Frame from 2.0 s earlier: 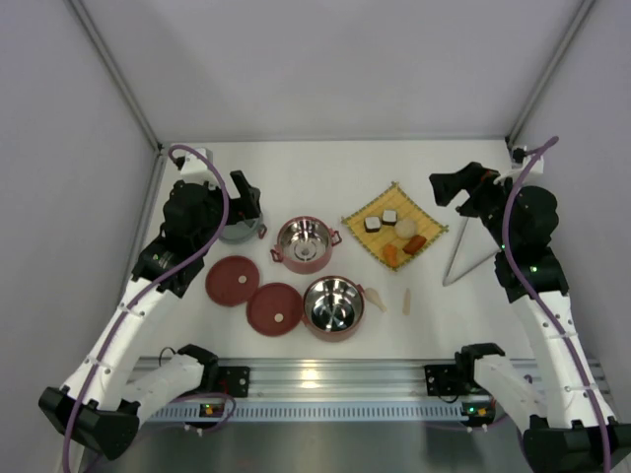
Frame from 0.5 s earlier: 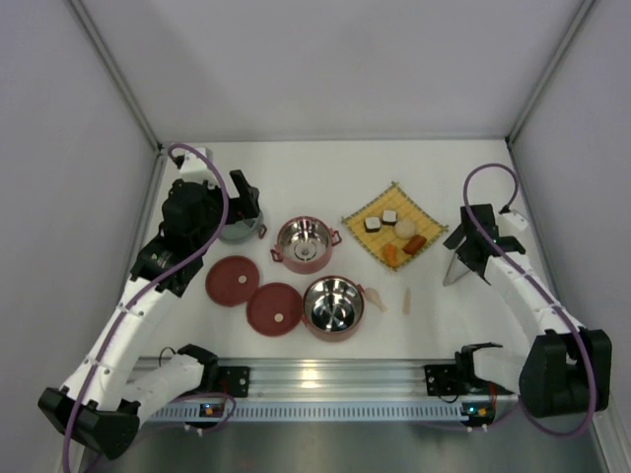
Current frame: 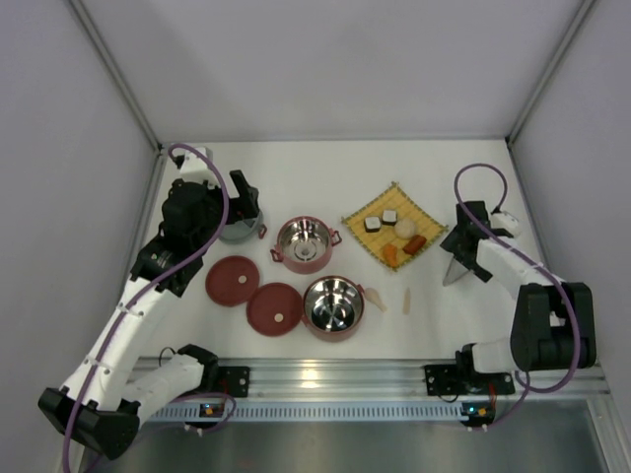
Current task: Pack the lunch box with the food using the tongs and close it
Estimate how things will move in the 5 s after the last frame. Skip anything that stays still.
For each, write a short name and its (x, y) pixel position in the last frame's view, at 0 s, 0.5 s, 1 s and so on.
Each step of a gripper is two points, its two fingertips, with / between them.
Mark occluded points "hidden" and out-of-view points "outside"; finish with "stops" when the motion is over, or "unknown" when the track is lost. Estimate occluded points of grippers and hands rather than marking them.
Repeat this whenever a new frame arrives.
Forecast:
metal tongs: (471, 248) (472, 249) (476, 246) (479, 233) (479, 222) (452, 222) (428, 229) (424, 235) (421, 244) (420, 245) (420, 236)
round beige bun: (405, 229) (405, 229) (405, 229) (405, 229) (405, 229) (405, 229) (405, 229) (405, 229) (405, 228) (407, 226) (407, 215)
robot's right gripper: (454, 252)/(482, 274) (451, 255)/(478, 274) (465, 257)/(474, 264) (474, 238)/(483, 245) (473, 228)/(485, 236) (454, 226)/(464, 231) (421, 238)/(433, 241) (421, 242)/(436, 244) (417, 254)/(431, 255) (420, 254)/(429, 255) (423, 240)/(432, 241)

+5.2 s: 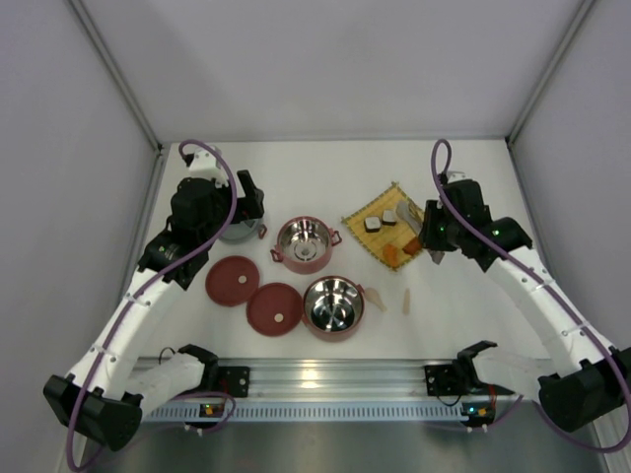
metal tongs: (420, 232) (367, 232) (331, 246) (324, 250) (324, 249) (324, 249) (324, 243) (346, 214) (393, 218) (403, 223) (399, 226)
round beige bun: (406, 210) (343, 215) (305, 234) (299, 239) (300, 239) (301, 244) (305, 248) stops
robot's right gripper: (421, 238)/(429, 239) (382, 240)/(390, 239) (334, 252)/(341, 249) (328, 257)/(336, 255) (328, 256)/(335, 254) (326, 257)/(337, 253) (325, 257)/(337, 253) (346, 225)/(359, 222) (404, 217)/(420, 218) (400, 232)/(415, 232) (398, 230)/(413, 231)

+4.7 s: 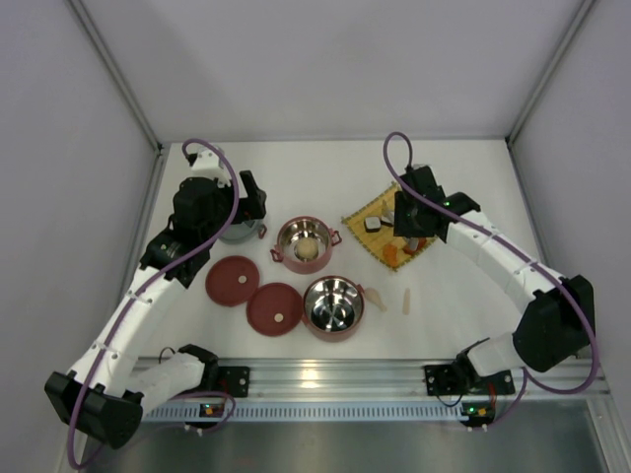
metal tongs: (400, 225) (398, 227) (400, 228) (401, 229) (401, 230) (401, 231) (400, 231) (400, 230) (393, 212) (353, 225) (323, 245)
black and white sushi piece: (389, 217) (389, 217) (390, 217) (390, 217) (391, 217) (391, 217) (391, 217) (391, 216) (381, 193) (334, 206) (299, 230)
robot's right gripper: (399, 230)/(414, 230) (397, 231)/(412, 232) (401, 235)/(409, 235) (401, 235)/(411, 235) (401, 238)/(413, 238) (401, 238)/(413, 238) (400, 239)/(412, 239) (401, 239)/(410, 239) (404, 219)/(413, 219) (347, 230)/(357, 228) (326, 253)/(335, 250)

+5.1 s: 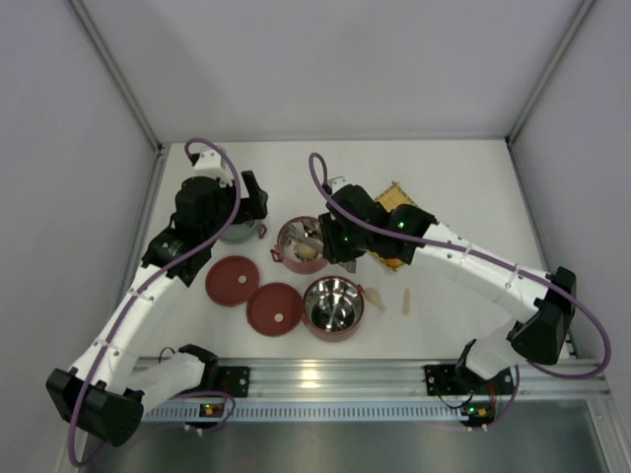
metal tongs: (321, 246) (319, 247) (320, 241) (350, 238) (381, 235) (384, 236) (369, 214) (333, 236) (328, 239) (331, 237) (374, 237)
black and white sushi piece: (298, 232) (295, 239) (293, 251) stops
black and white sushi piece: hidden hidden hidden hidden (372, 224) (373, 223) (352, 194) (312, 219) (304, 236) stops
robot's right gripper: (326, 254)/(335, 250) (323, 255)/(335, 250) (324, 253)/(339, 247) (385, 221)/(402, 220) (384, 242)/(399, 241) (386, 244)/(393, 244) (377, 221)/(385, 220) (336, 246)/(343, 243) (330, 249)/(343, 244) (329, 245)/(343, 240) (367, 239)/(383, 236)

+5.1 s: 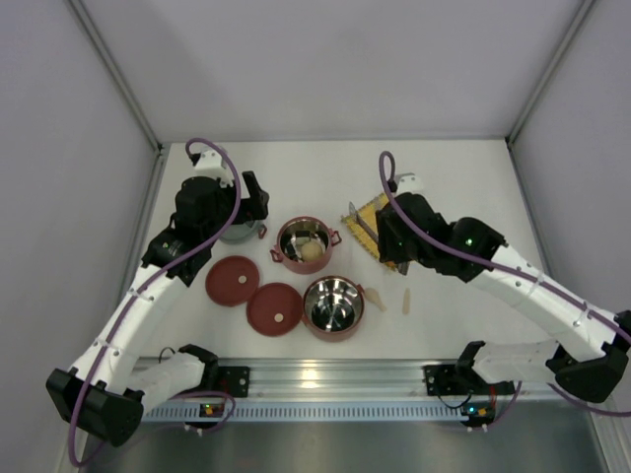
metal tongs: (380, 237) (407, 270) (408, 273) (407, 267) (400, 275) (395, 269) (390, 263) (385, 271) (384, 297) (386, 304) (387, 295)
orange fried food piece: (390, 255) (390, 255) (390, 255) (390, 255) (389, 255) (375, 247) (362, 239) (347, 247) (338, 277) (339, 293) (337, 303)
robot's right gripper: (380, 246)/(396, 243) (409, 276)/(424, 275) (409, 279)/(424, 277) (406, 274)/(422, 272) (399, 282)/(414, 280) (401, 281)/(410, 280) (399, 257)/(408, 256) (391, 278)/(399, 274) (395, 309)/(401, 305) (395, 313)/(401, 310) (393, 314)/(402, 309)

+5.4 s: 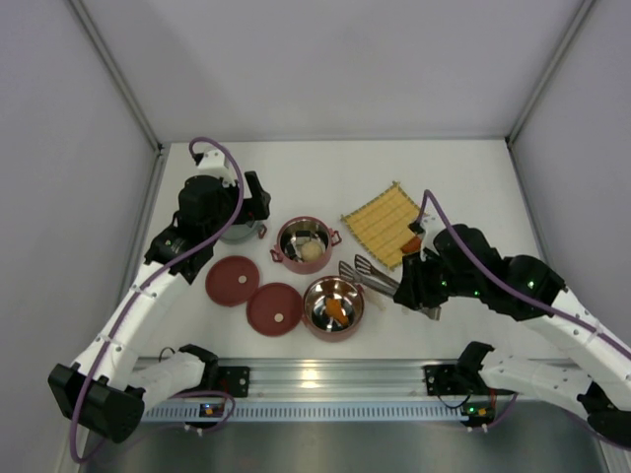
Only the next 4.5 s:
metal tongs: (388, 289) (405, 274) (423, 261) (419, 258) (418, 260) (419, 259) (421, 256) (421, 256) (426, 250) (430, 248)
reddish-brown sausage: (412, 245) (412, 245) (412, 245) (413, 245) (414, 243) (415, 240) (417, 237) hidden (418, 233) (418, 233)
robot's right gripper: (396, 297)/(407, 292) (426, 262)/(442, 262) (424, 269)/(441, 270) (417, 267)/(434, 267) (416, 270)/(430, 271) (415, 269)/(424, 269) (419, 266)/(433, 267) (419, 268)/(429, 268) (423, 258)/(426, 258) (426, 258)/(435, 259)

